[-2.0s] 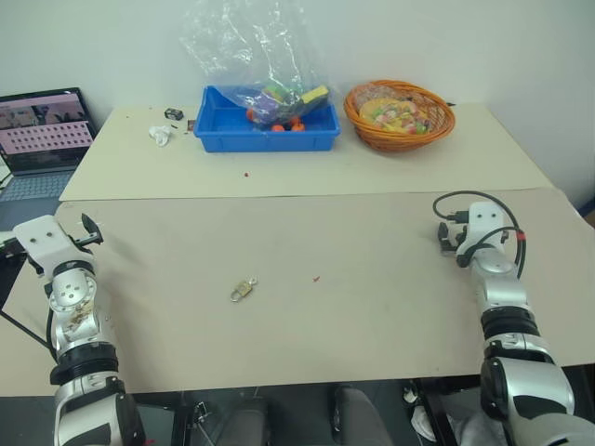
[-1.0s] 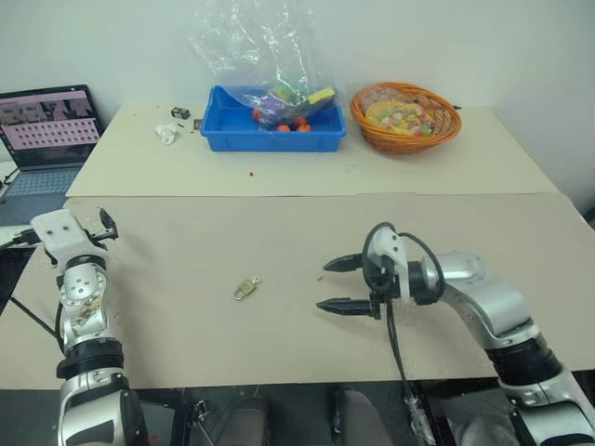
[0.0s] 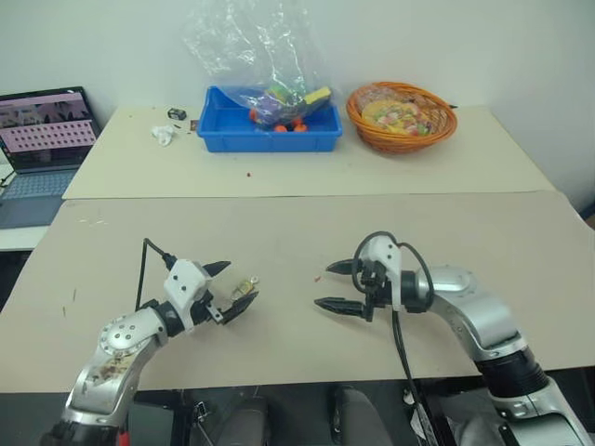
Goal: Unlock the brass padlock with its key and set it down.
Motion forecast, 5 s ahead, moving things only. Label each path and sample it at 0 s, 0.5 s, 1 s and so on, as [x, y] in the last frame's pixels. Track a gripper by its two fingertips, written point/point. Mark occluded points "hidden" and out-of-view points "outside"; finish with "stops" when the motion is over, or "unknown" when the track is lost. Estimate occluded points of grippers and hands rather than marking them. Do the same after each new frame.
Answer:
brass padlock with key: [244, 289] [244, 289] [244, 289] [245, 287] [251, 263] [264, 232] [270, 237] [276, 242] [278, 242] stops
left gripper: [232, 262]/[258, 292] [237, 281]/[261, 308] [233, 274]/[257, 296] [238, 278]/[253, 292] [249, 256]/[257, 268] [264, 223]/[268, 239] [272, 228]/[275, 243] [280, 233]/[282, 247] [282, 233]/[284, 247] stops
right gripper: [313, 301]/[325, 269] [316, 292]/[331, 261] [317, 288]/[333, 257] [319, 283]/[335, 253] [318, 273]/[334, 244] [312, 258]/[326, 233] [302, 254]/[311, 238] [292, 250]/[296, 243] [288, 247]/[289, 244] [290, 245]/[292, 241] [293, 244]/[295, 238]

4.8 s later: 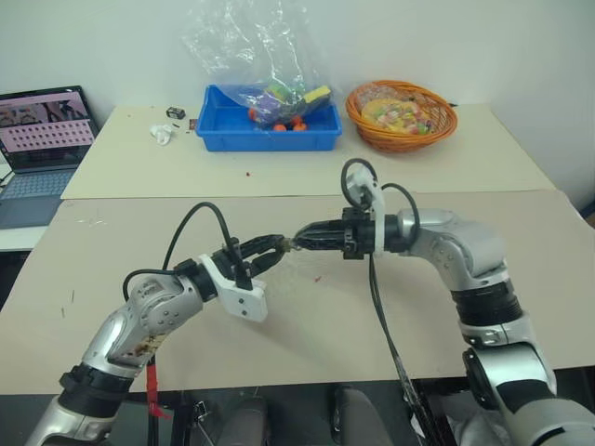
right gripper: [293, 242]/[296, 237] [292, 245]/[295, 240] [292, 248]/[294, 244] [290, 246]/[292, 244] [289, 246]/[290, 244] [286, 245]/[286, 247] [289, 246]/[291, 248] [287, 248]/[291, 248] [278, 249]/[284, 248] [273, 246]/[279, 247] [273, 245]/[277, 246]

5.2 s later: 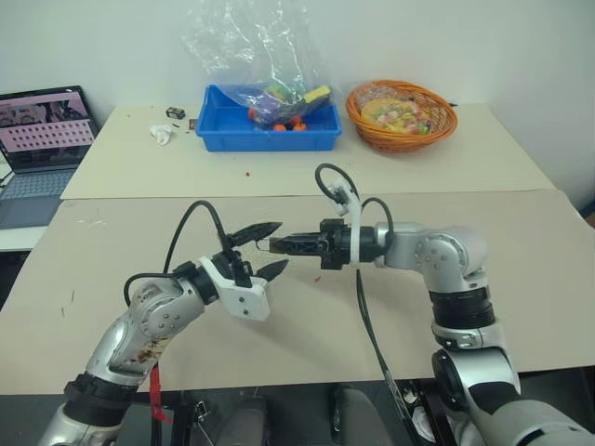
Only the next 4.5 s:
brass padlock with key: [274, 245] [294, 240] [299, 240] [299, 260] [293, 260] [289, 248] [297, 231] [312, 234] [320, 265] [329, 290]
left gripper: [283, 223]/[289, 259] [256, 209]/[280, 255] [279, 254]/[281, 257] [280, 248]/[282, 252] [280, 246]/[281, 249] [279, 244]/[280, 248] [274, 251]/[276, 255] [268, 261]/[270, 264] [270, 264]/[271, 267] [272, 266]/[273, 269]
right gripper: [273, 244]/[276, 246] [293, 239]/[295, 242] [299, 239]/[300, 242] [299, 261]/[300, 259] [294, 259]/[295, 259] [290, 245]/[292, 246] [298, 227]/[300, 229] [310, 227]/[315, 232] [315, 255]/[324, 262] [322, 277]/[337, 286]

